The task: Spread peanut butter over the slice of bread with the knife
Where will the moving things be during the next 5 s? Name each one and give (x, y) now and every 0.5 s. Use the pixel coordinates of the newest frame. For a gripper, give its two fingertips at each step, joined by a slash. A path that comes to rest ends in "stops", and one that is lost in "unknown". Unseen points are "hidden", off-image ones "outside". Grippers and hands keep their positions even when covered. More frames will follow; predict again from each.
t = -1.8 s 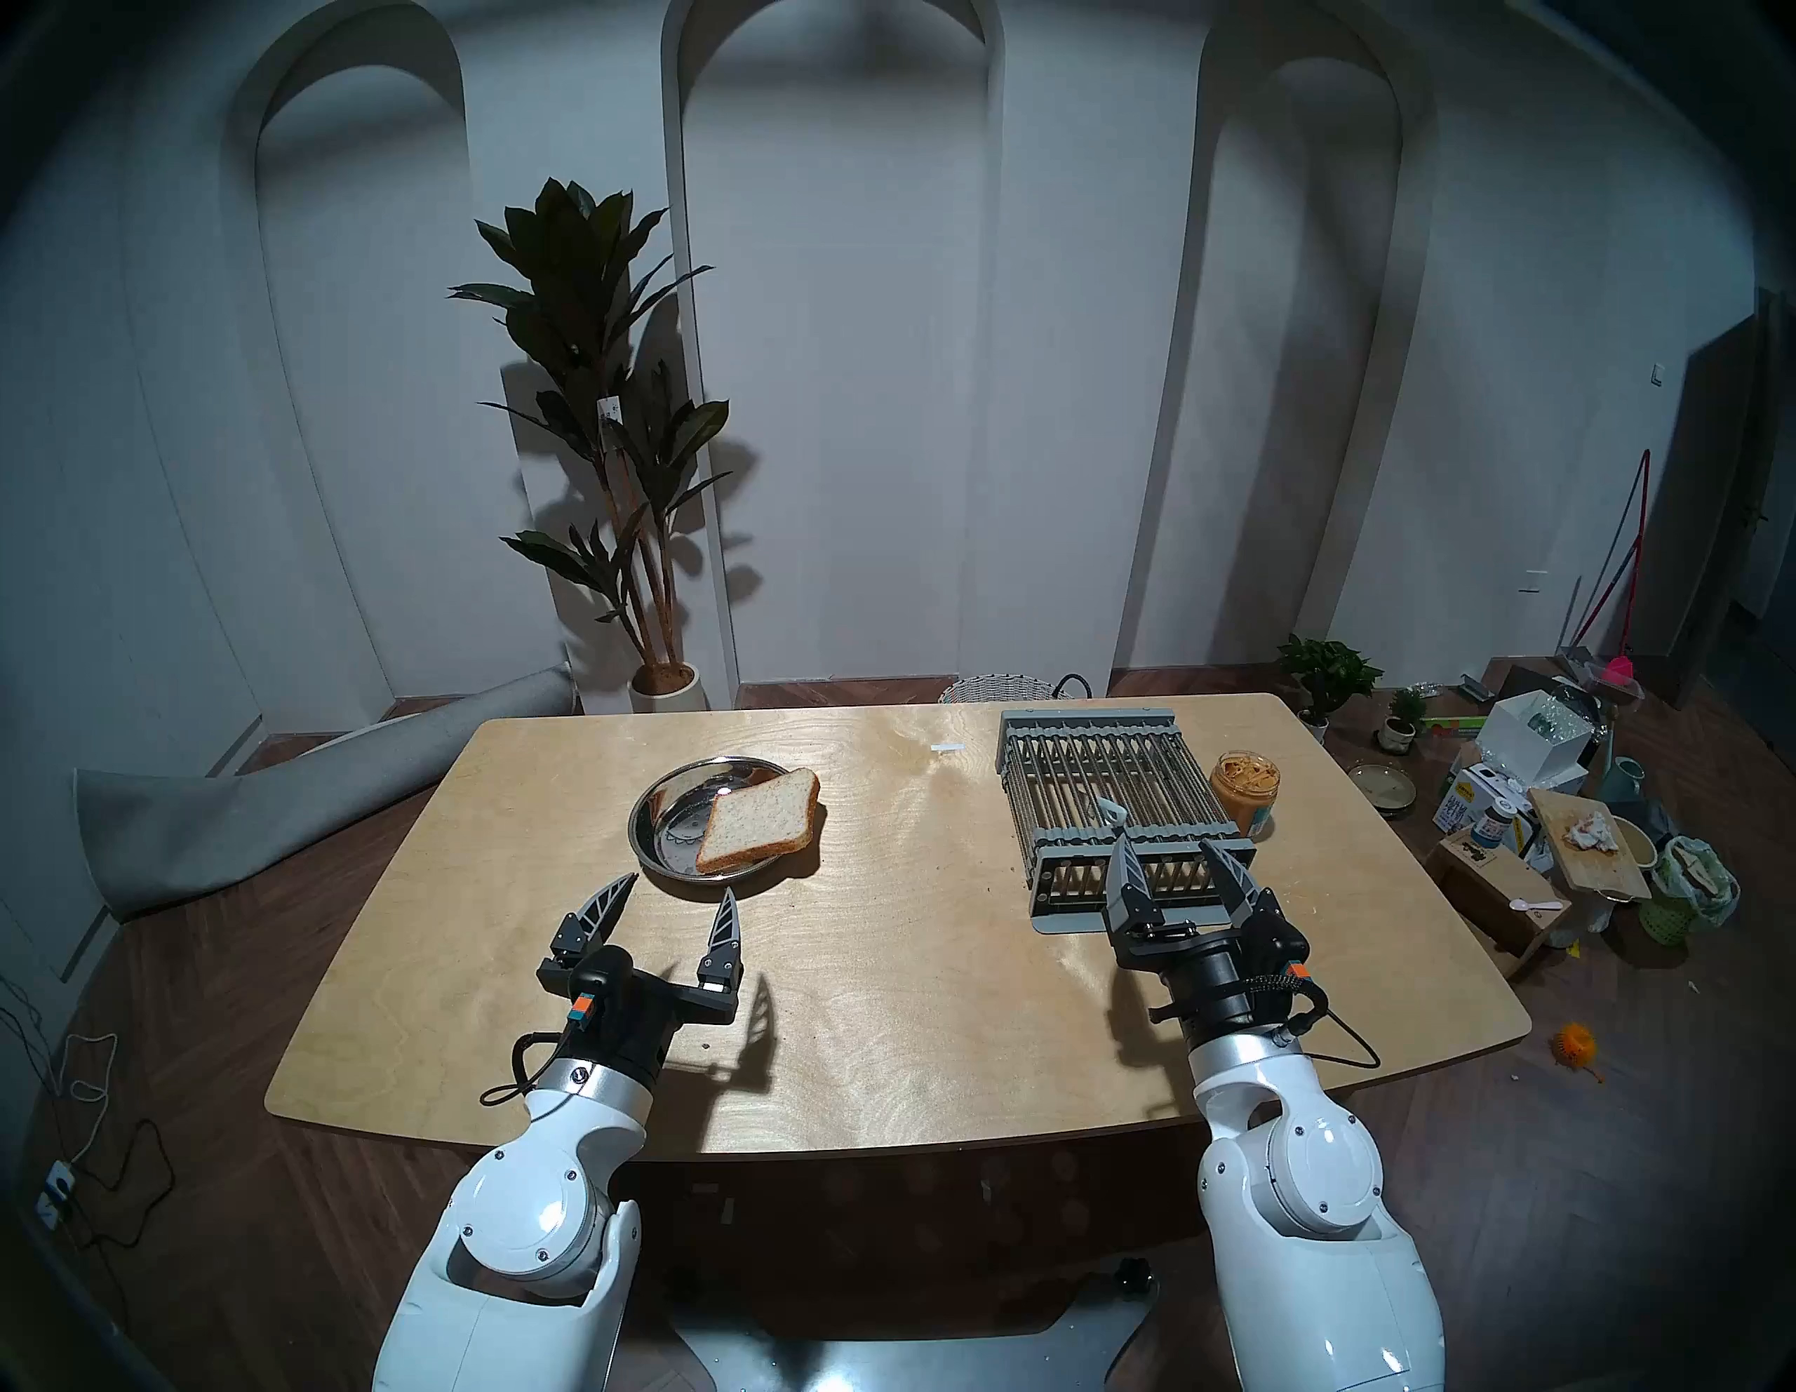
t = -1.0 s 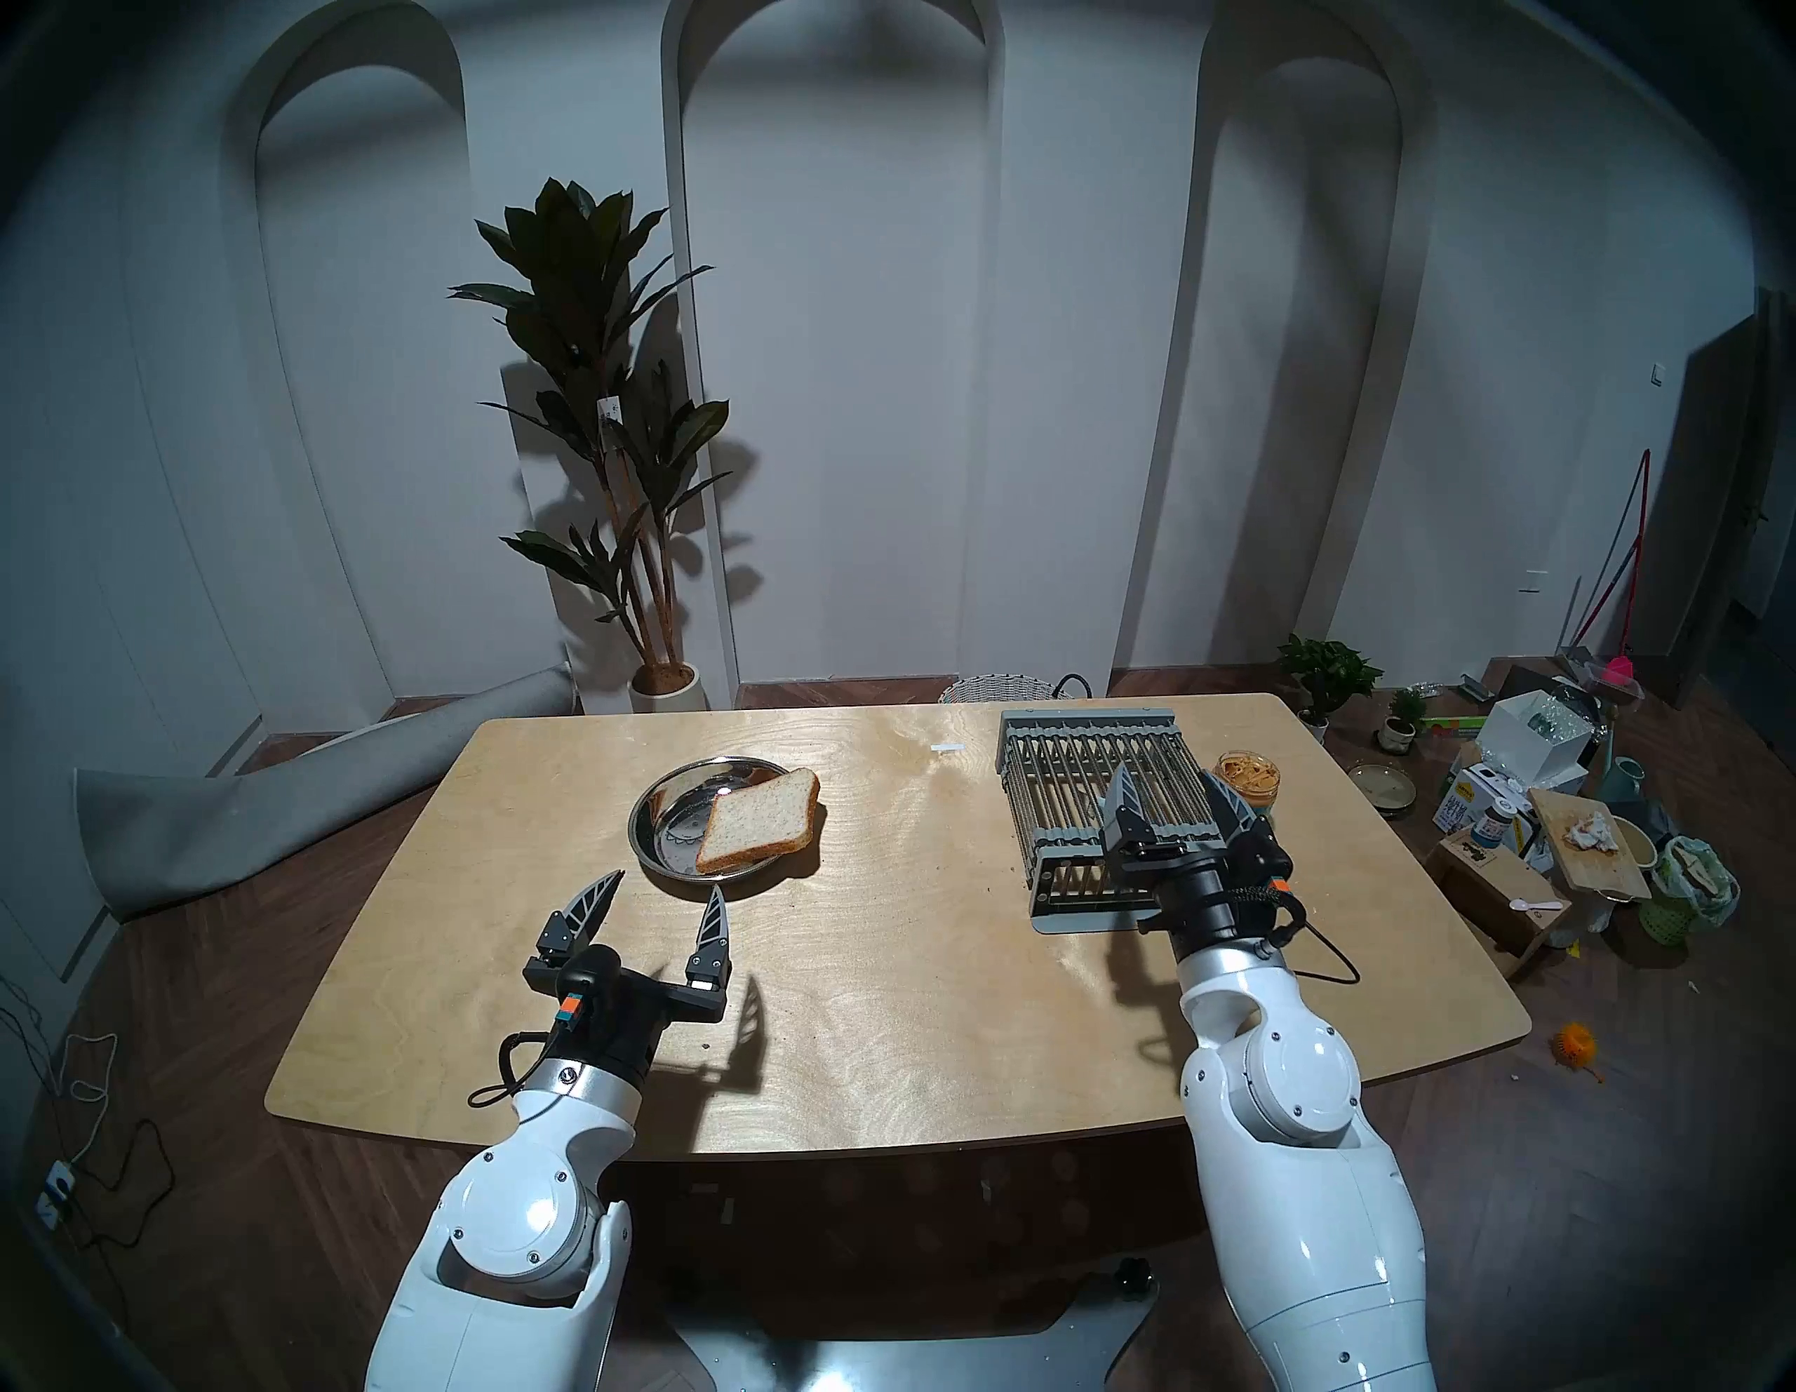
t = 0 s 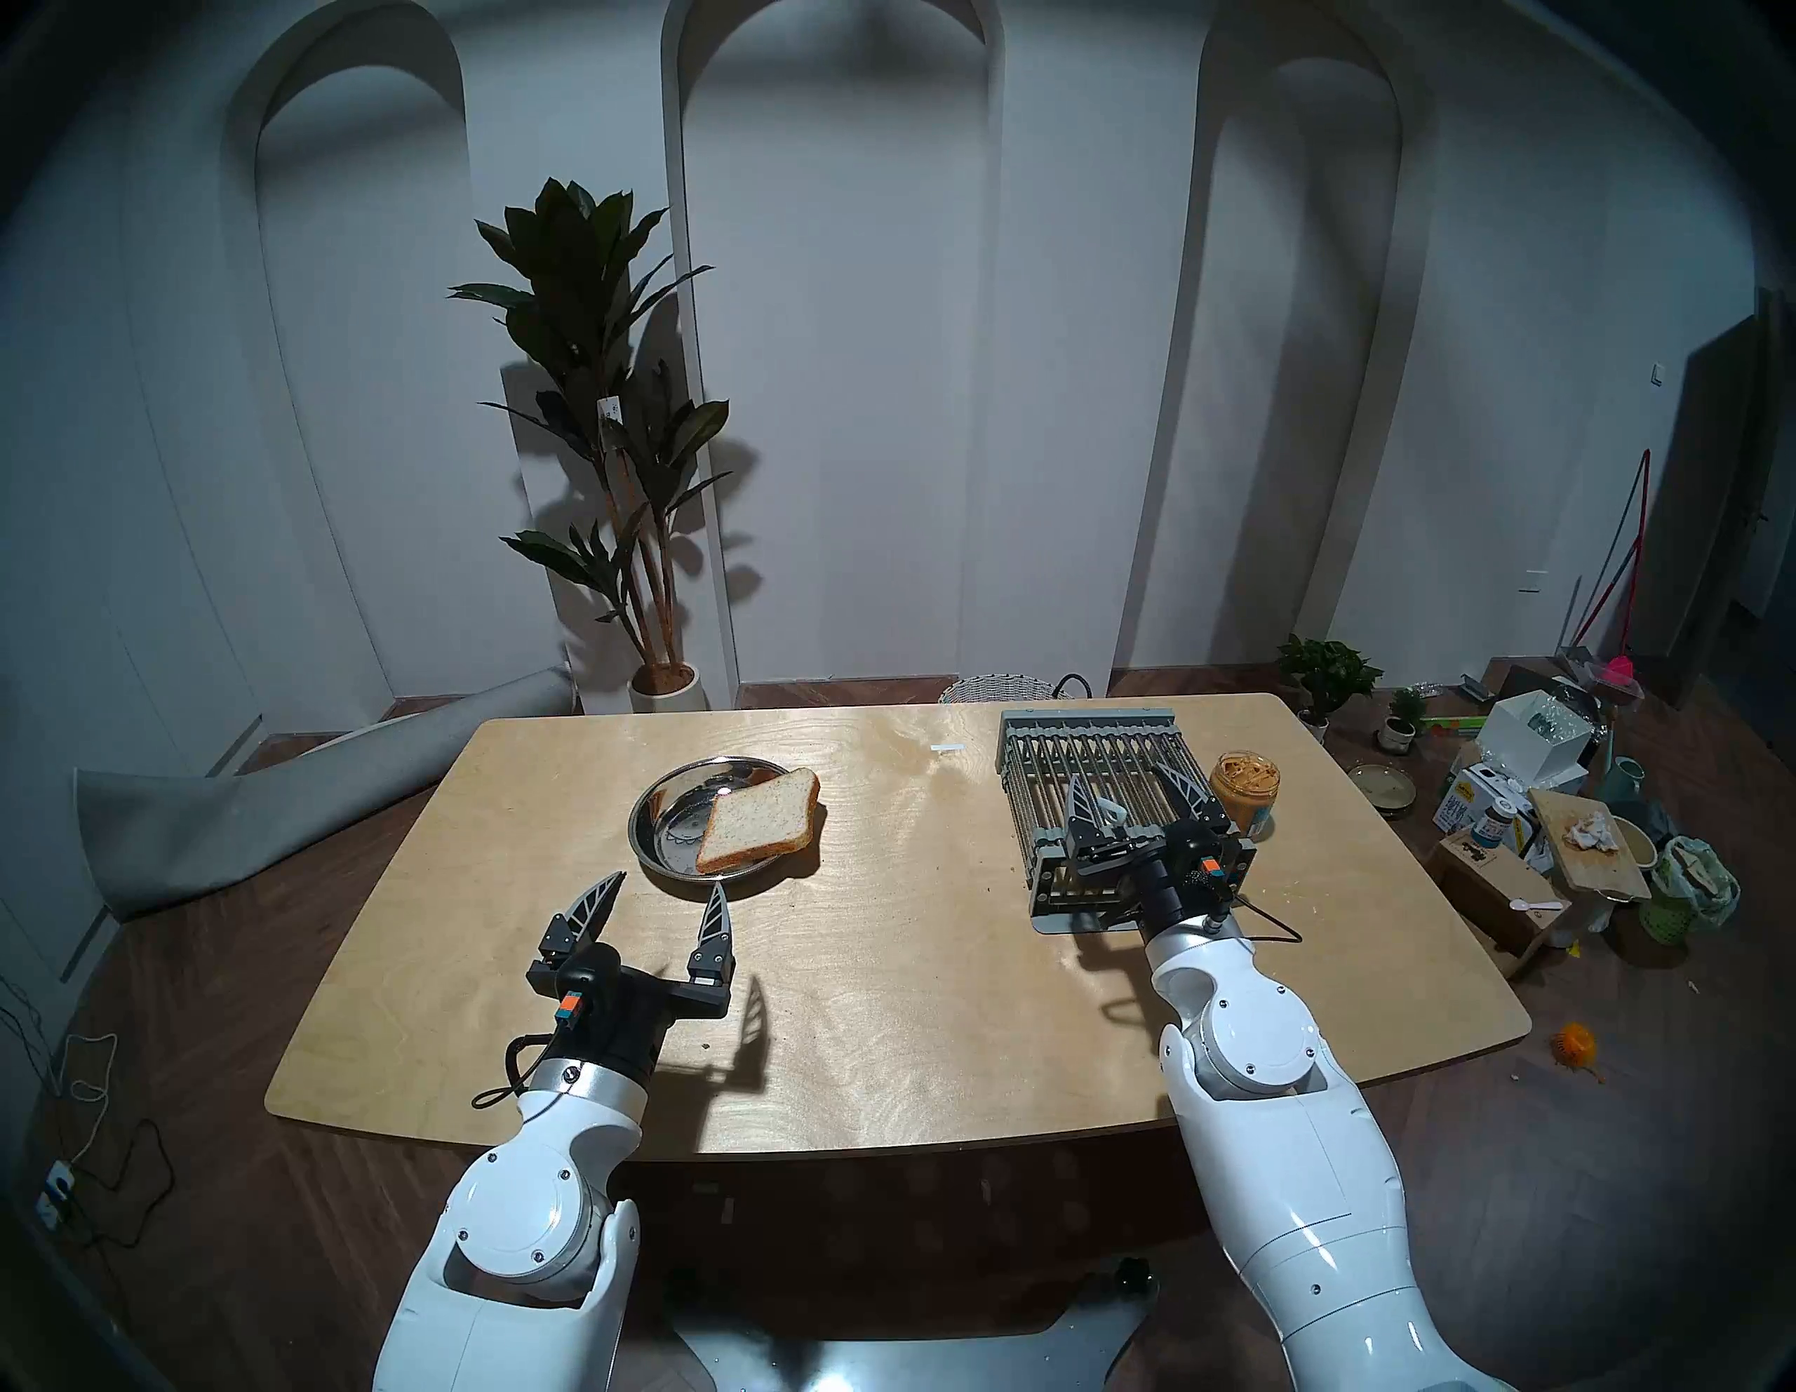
knife with light blue handle: (1103, 800) (1103, 800) (1103, 800) (1103, 800) (1104, 797) (1106, 794) (1106, 794) (1106, 789) (1111, 768) (1123, 712) (1157, 669)
robot's right gripper: (1142, 763)/(1065, 775) (1153, 772)/(1077, 783) (1152, 785)/(1077, 796) (1143, 786)/(1070, 798) (1145, 786)/(1077, 793) (1132, 785)/(1083, 789) (1118, 784)/(1084, 787) (1114, 783)/(1092, 784) (1112, 754)/(1109, 754) (1133, 693)/(1131, 692) (1169, 611)/(1166, 611)

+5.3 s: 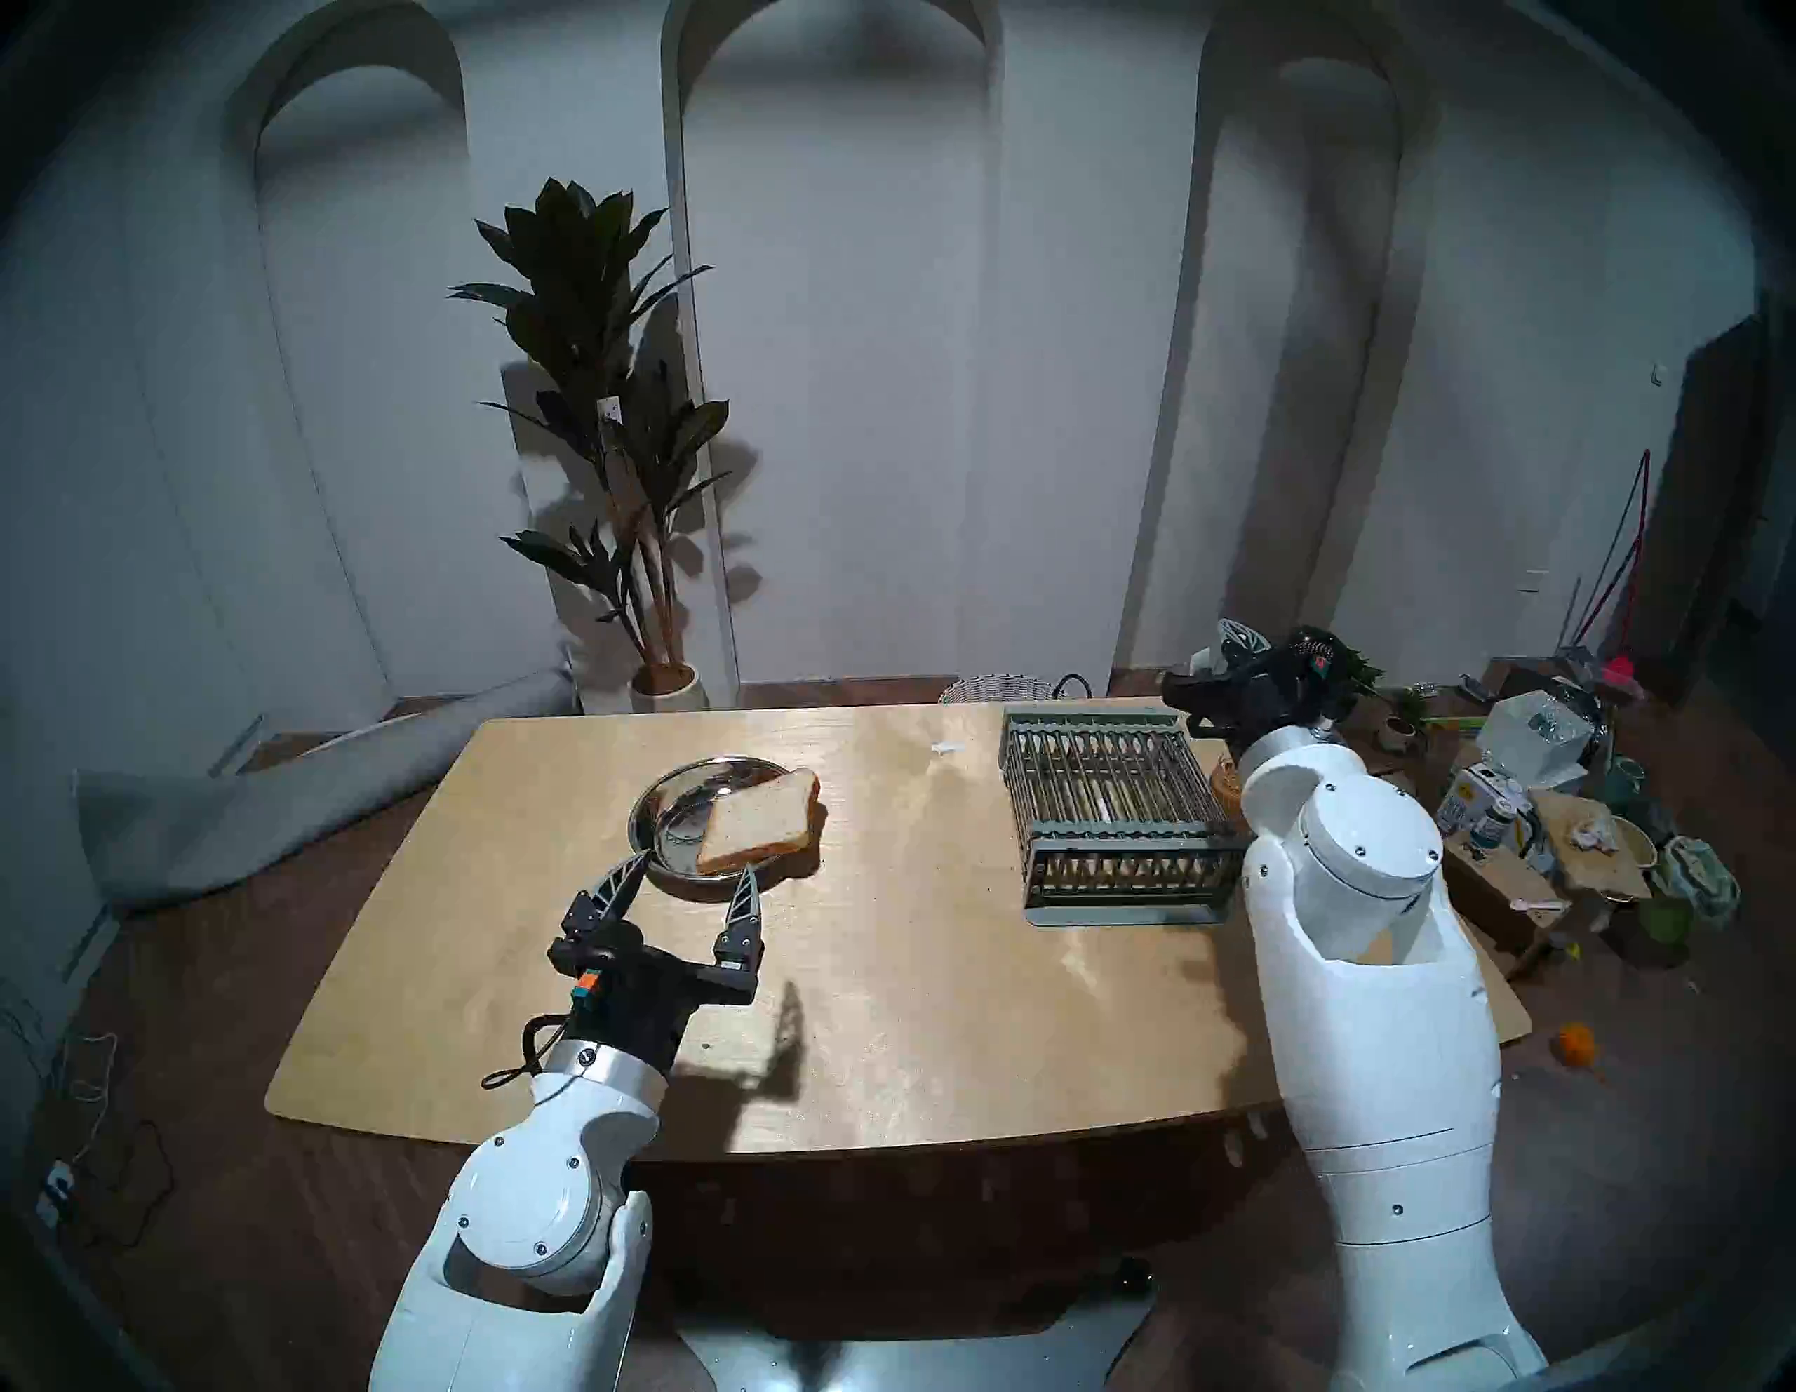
knife with light blue handle: (1201, 671) (1243, 682) (1252, 693) (1257, 716) (1255, 728) (1249, 739) (1242, 747) stops
robot's left gripper: (645, 857)/(739, 869) (666, 841)/(757, 855) (670, 822)/(760, 835) stops
robot's right gripper: (1209, 618)/(1206, 618) (1229, 638)/(1226, 639) (1241, 630)/(1239, 631) (1248, 663)/(1246, 665) (1248, 684)/(1246, 685) (1237, 698)/(1235, 699) (1215, 710)/(1213, 711) (1212, 705)/(1209, 706) (1214, 698)/(1212, 699) (1224, 707)/(1222, 708) (1237, 704)/(1234, 705)

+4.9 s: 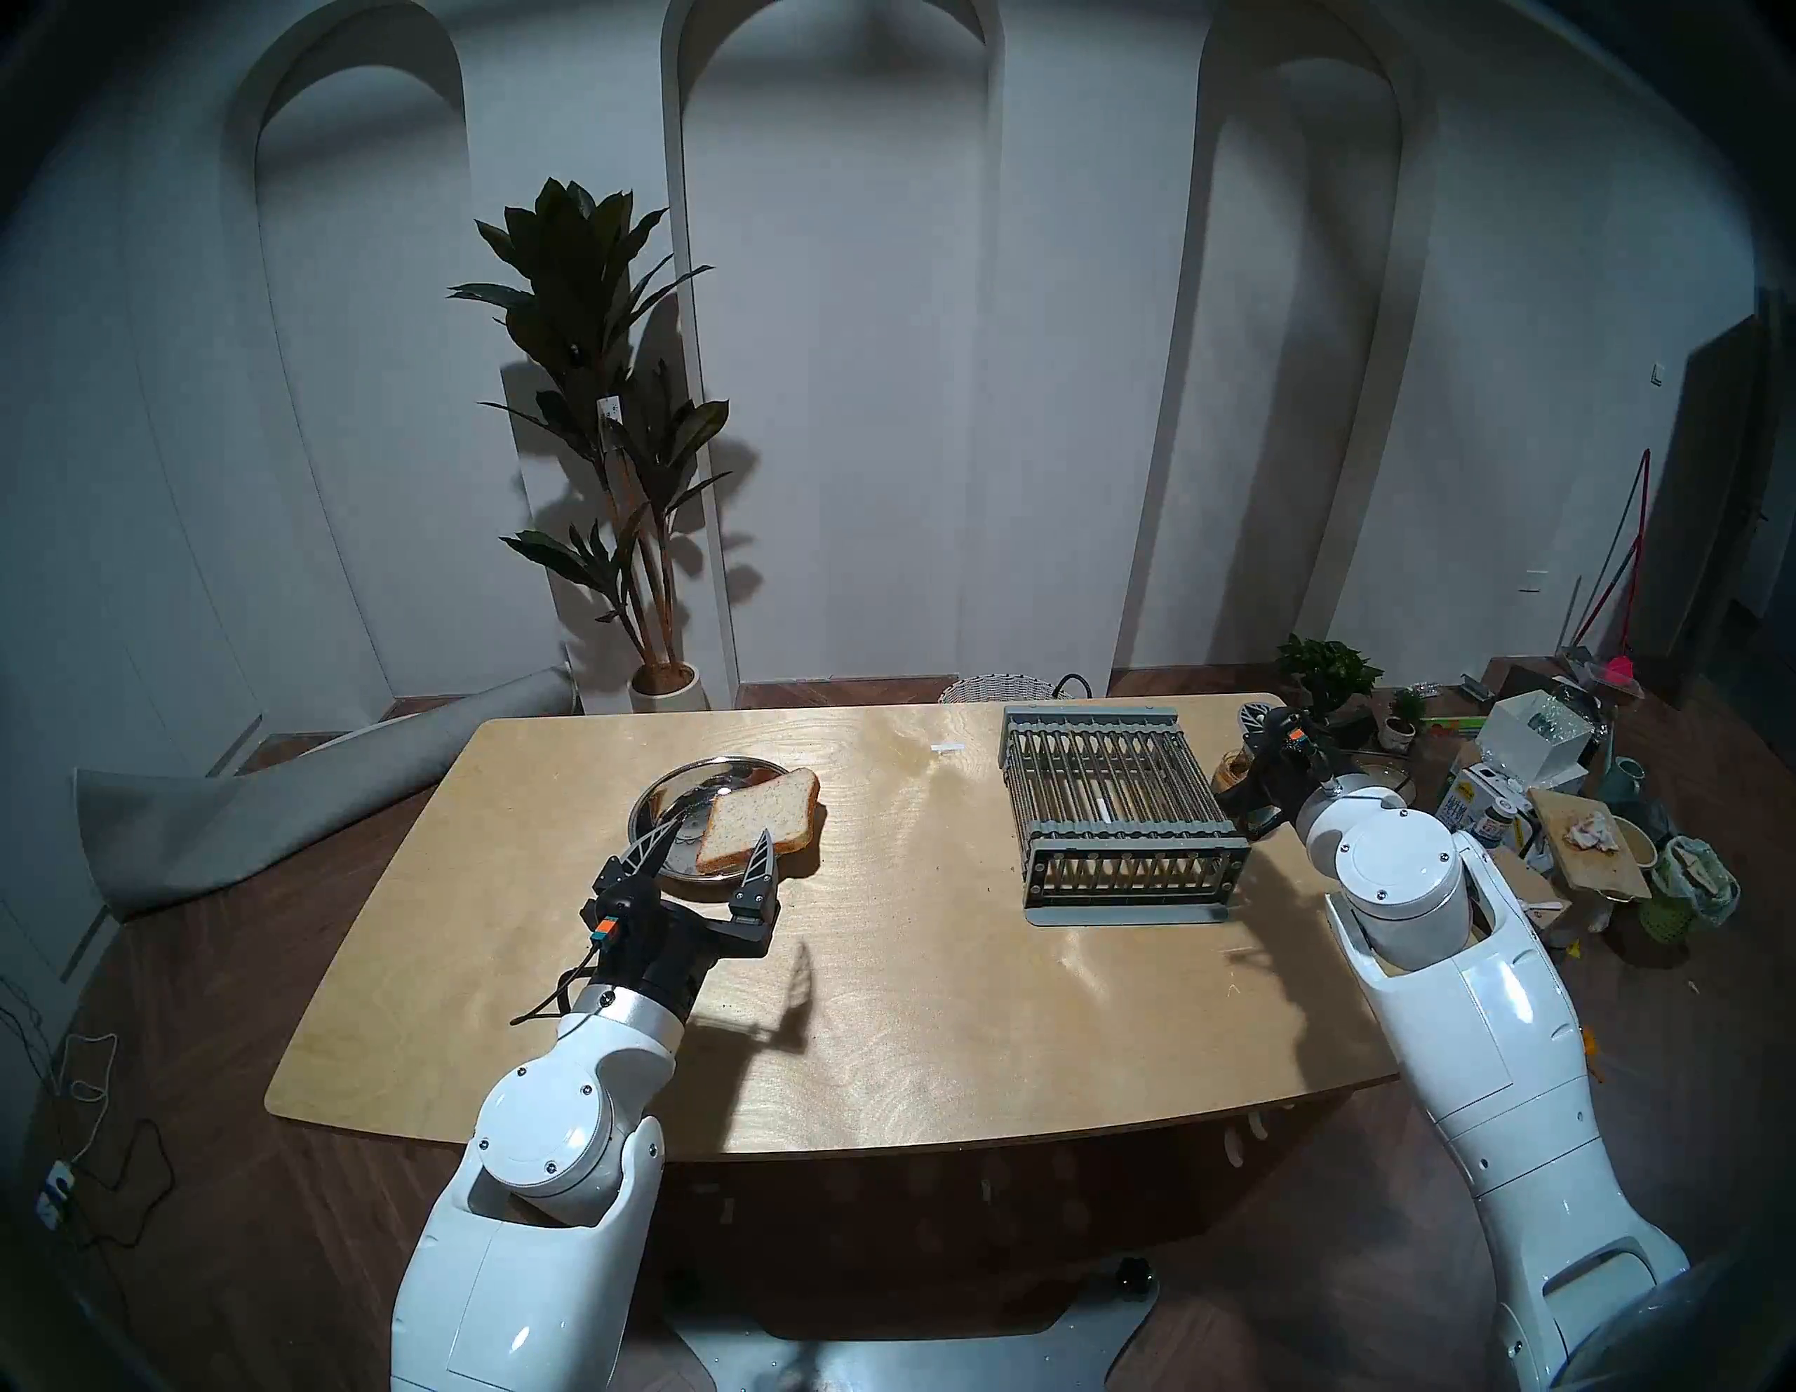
knife with light blue handle: (1246, 755) (1248, 755) (1251, 757) (1252, 760) (1250, 760) (1247, 759) (1246, 756) (1248, 752) (1241, 726) (1217, 658) (1166, 620)
robot's right gripper: (1233, 702)/(1231, 704) (1238, 705)/(1235, 707) (1238, 713)/(1236, 714) (1239, 727)/(1237, 729) (1240, 729)/(1237, 731) (1237, 723)/(1235, 725) (1234, 715)/(1232, 717) (1232, 706)/(1229, 707) (1230, 703)/(1228, 704) (1213, 652)/(1211, 654) (1153, 550)/(1151, 551)

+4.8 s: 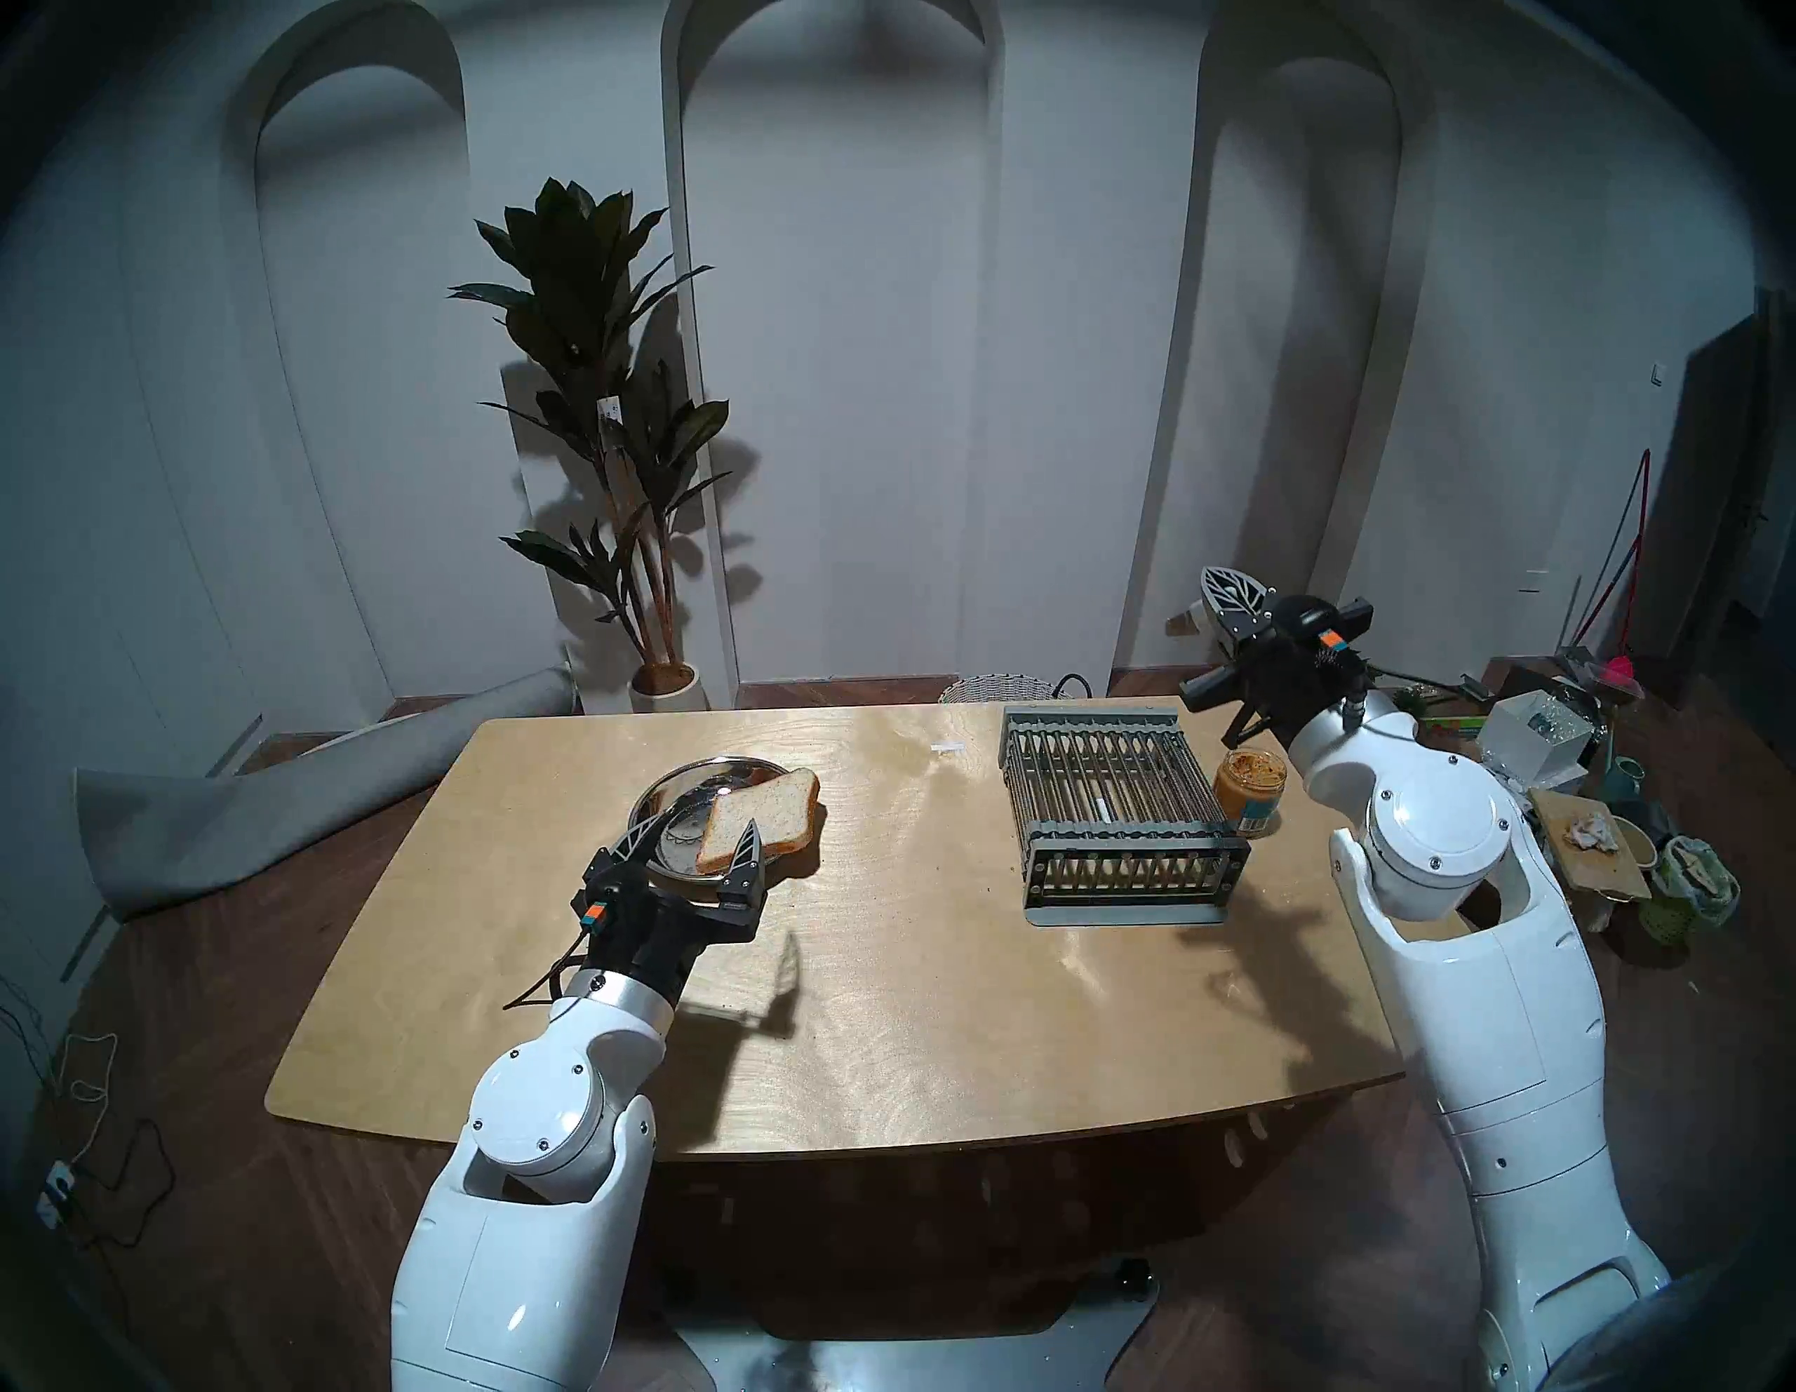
knife with light blue handle: (1201, 612) (1095, 638) (989, 664) (907, 680) (866, 681) (848, 678) (830, 675) (819, 694) (814, 727) (808, 761) (791, 791)
slice of bread: (758, 819) (758, 819) (758, 819) (758, 819) (758, 819) (758, 819) (758, 819) (760, 825) (763, 835) (766, 845) (763, 859)
robot's left gripper: (661, 818)/(745, 825) (613, 812)/(699, 816) (564, 802)/(651, 806) (550, 784)/(628, 782) (565, 801)/(628, 793) (616, 851)/(660, 833) (625, 860)/(666, 840) (623, 865)/(665, 848) (626, 854)/(655, 843) (637, 848)/(648, 844) (646, 835)/(648, 834)
robot's right gripper: (1193, 570)/(1190, 571) (1063, 563)/(1060, 564) (991, 589)/(989, 588) (969, 650)/(968, 649) (928, 658)/(928, 656) (887, 655)/(887, 653) (882, 644)/(881, 642) (871, 677)/(871, 675) (865, 716)/(865, 714) (868, 724)/(867, 722) (856, 752)/(855, 750)

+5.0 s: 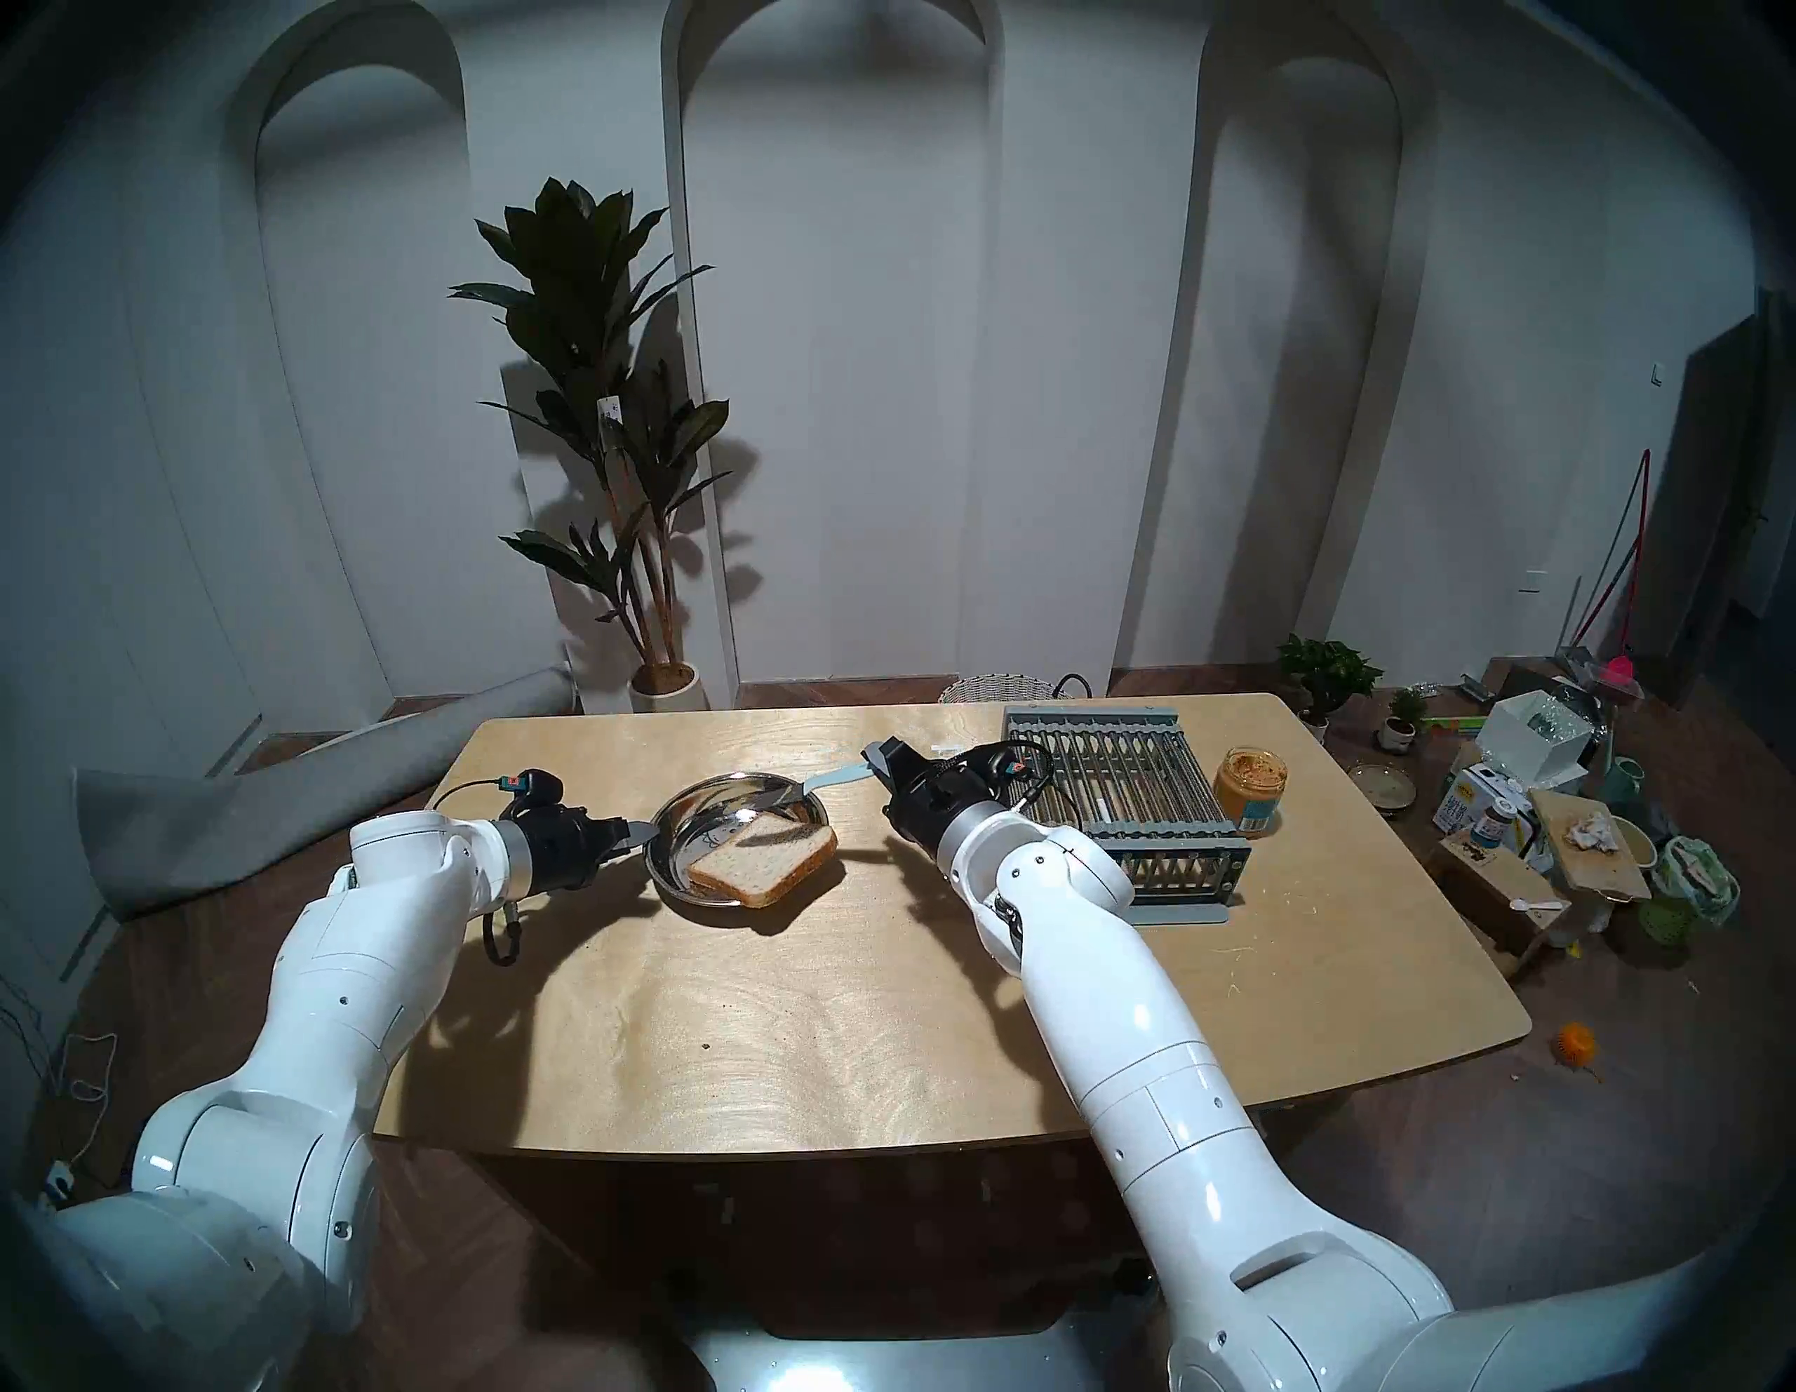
knife with light blue handle: (791, 791) (808, 834) (800, 840) (795, 846) (802, 852) (811, 843) (820, 835) (829, 826) (838, 817) (851, 805) (869, 786)
robot's right gripper: (856, 752)/(855, 750) (863, 796)/(862, 795) (856, 804)/(855, 802) (852, 819)/(851, 817) (861, 827)/(860, 825) (878, 812)/(877, 811) (896, 797)/(895, 796) (907, 782)/(905, 780) (917, 769)/(916, 767) (923, 752)/(921, 751) (930, 737)/(928, 735)

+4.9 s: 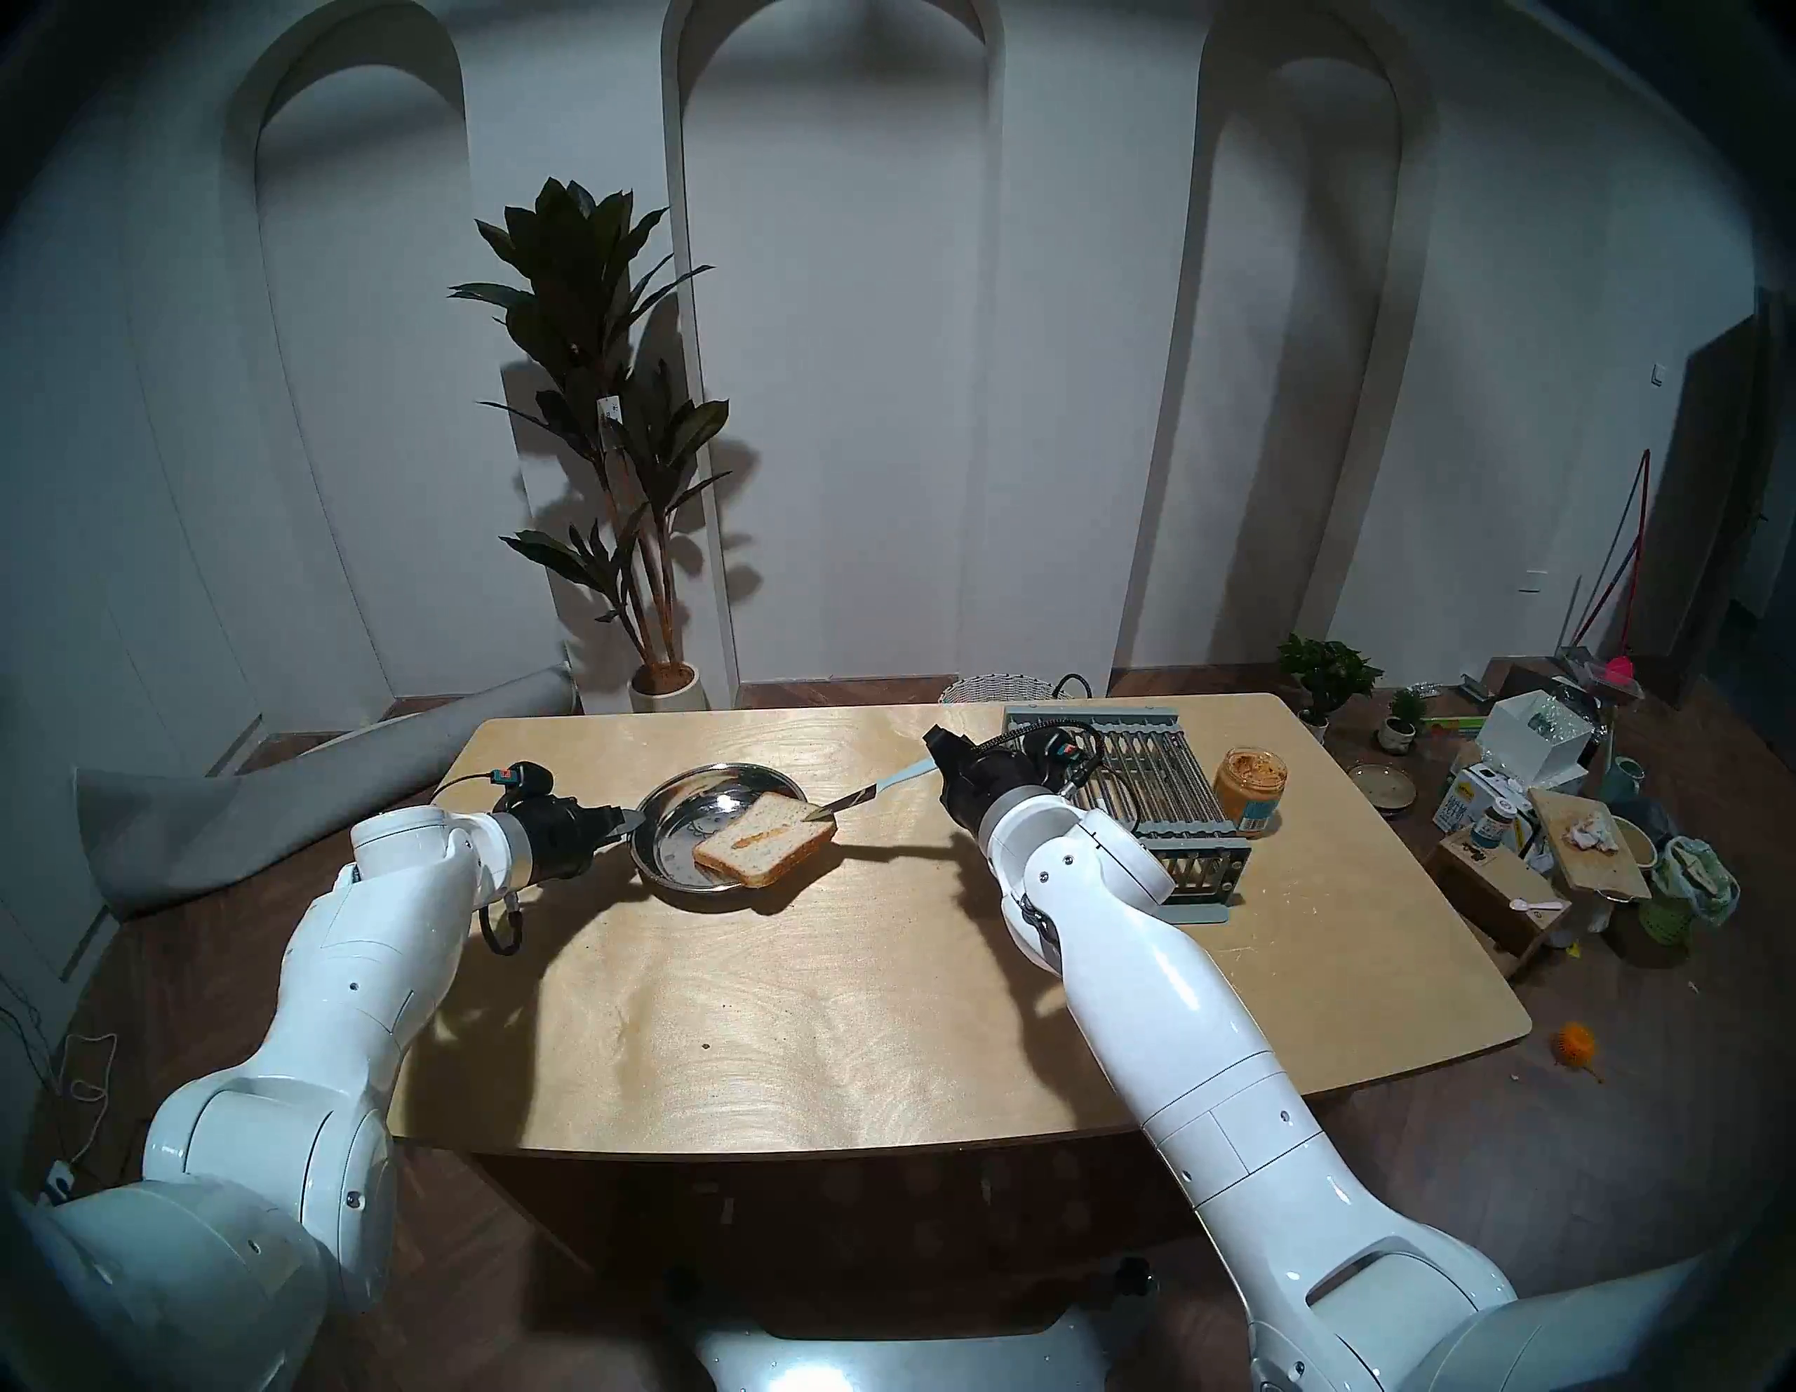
knife with light blue handle: (867, 791) (876, 765) (881, 736) (886, 683) (898, 617) (986, 625) (1092, 652) (1198, 679) (1201, 713) (1159, 758) (1156, 758)
robot's left gripper: (631, 822)/(633, 822) (629, 823)/(631, 822) (600, 823)/(646, 802) (564, 729)/(606, 710) (532, 676)/(576, 662) (525, 666)/(571, 662) (528, 678)/(585, 689) (498, 692)/(574, 704) (502, 691)/(587, 707) (492, 697)/(578, 710) (487, 699)/(572, 711)
robot's right gripper: (929, 740)/(927, 738) (934, 721)/(933, 719) (937, 686)/(936, 684) (943, 629)/(942, 628) (944, 542)/(942, 542) (982, 529)/(979, 530) (1145, 544)/(1142, 545) (1236, 631)/(1233, 632) (1238, 665)/(1235, 665) (1185, 711)/(1182, 712) (1167, 712)/(1164, 713)

